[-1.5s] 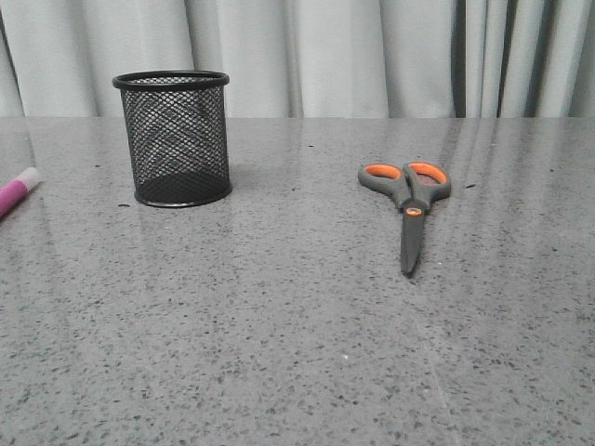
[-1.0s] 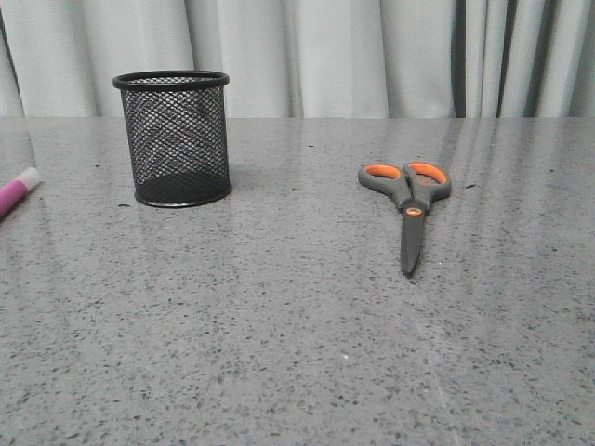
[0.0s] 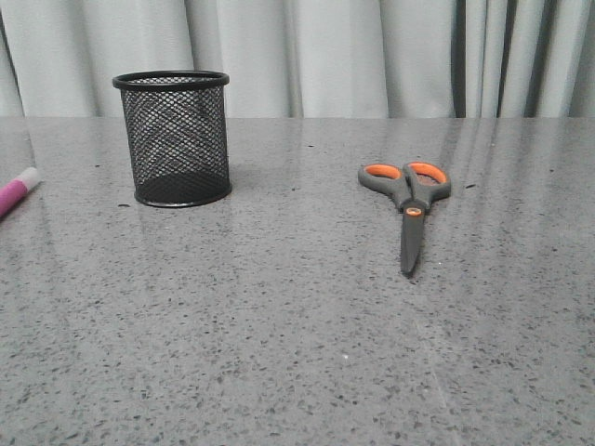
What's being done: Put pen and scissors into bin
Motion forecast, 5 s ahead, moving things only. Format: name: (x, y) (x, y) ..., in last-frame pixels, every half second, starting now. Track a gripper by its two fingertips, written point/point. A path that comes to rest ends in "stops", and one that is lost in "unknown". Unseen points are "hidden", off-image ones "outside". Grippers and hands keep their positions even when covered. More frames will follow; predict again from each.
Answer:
pink pen: (7, 195) (7, 195) (7, 195) (7, 195) (7, 195) (7, 195) (7, 195) (11, 194) (15, 192) hidden (186, 27)
robot's left gripper: outside outside outside outside outside outside outside/(9, 224) outside/(30, 231) outside outside (194, 12)/(205, 9)

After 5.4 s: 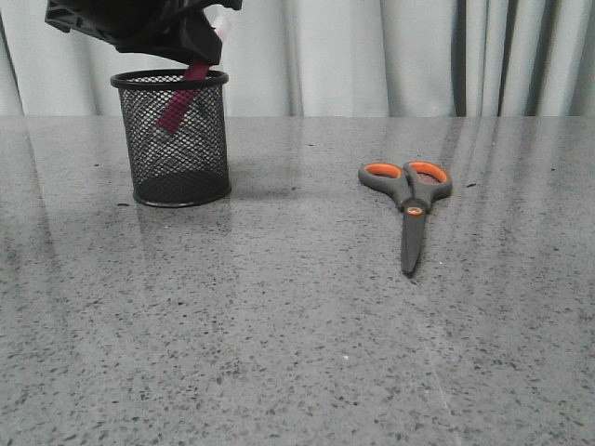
pink pen: (193, 76) (184, 121) stops
grey and orange scissors: (410, 202) (410, 202) (410, 202) (409, 202) (408, 202) (408, 202) (410, 200) (418, 187) (390, 39) hidden hidden
robot's left gripper: (207, 59)/(217, 57) (159, 17)/(210, 4) outside outside stops
robot's right gripper: outside outside outside (437, 141)/(491, 149) (391, 185)/(439, 184) (392, 197)/(439, 192) (393, 196)/(430, 194) (402, 191)/(426, 189) outside outside outside

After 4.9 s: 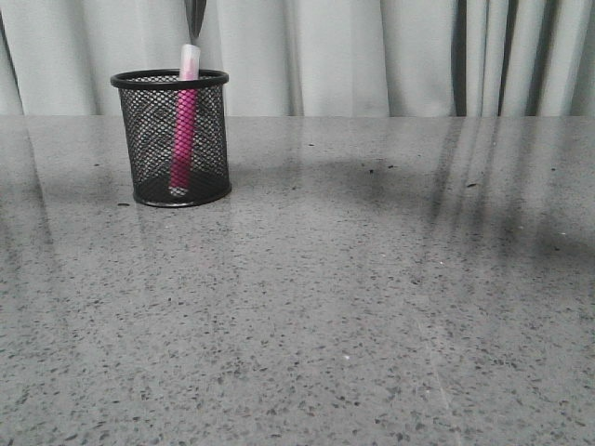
pink pen: (184, 121) (184, 121) (184, 121) (184, 121) (171, 120) (162, 119) stops
grey and orange scissors: hidden hidden (183, 68) (182, 73) (152, 77) (133, 79) stops
robot's right gripper: outside outside (171, 46)/(192, 50) (167, 48)/(188, 51) (157, 47)/(193, 51) outside outside outside outside outside outside

